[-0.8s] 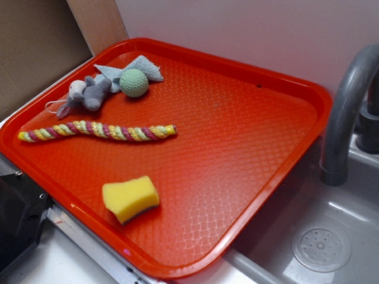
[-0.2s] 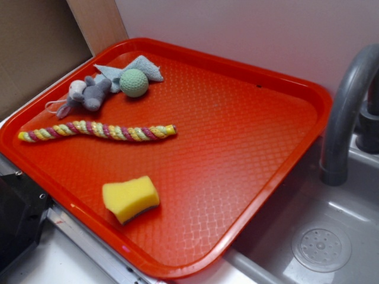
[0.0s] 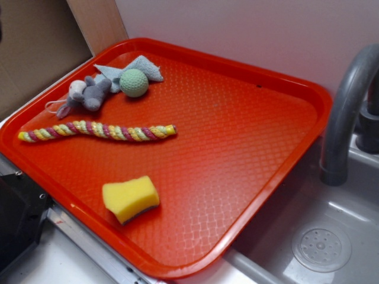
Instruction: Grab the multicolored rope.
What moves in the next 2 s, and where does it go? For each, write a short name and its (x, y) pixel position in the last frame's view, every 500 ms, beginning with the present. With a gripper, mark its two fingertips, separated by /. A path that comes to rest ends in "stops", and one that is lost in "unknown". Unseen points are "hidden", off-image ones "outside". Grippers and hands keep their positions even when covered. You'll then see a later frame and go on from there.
robot's right gripper: outside/(4, 28) (52, 32)/(46, 58) (90, 59)/(84, 91) (113, 98)/(104, 132) (122, 116)/(115, 148)

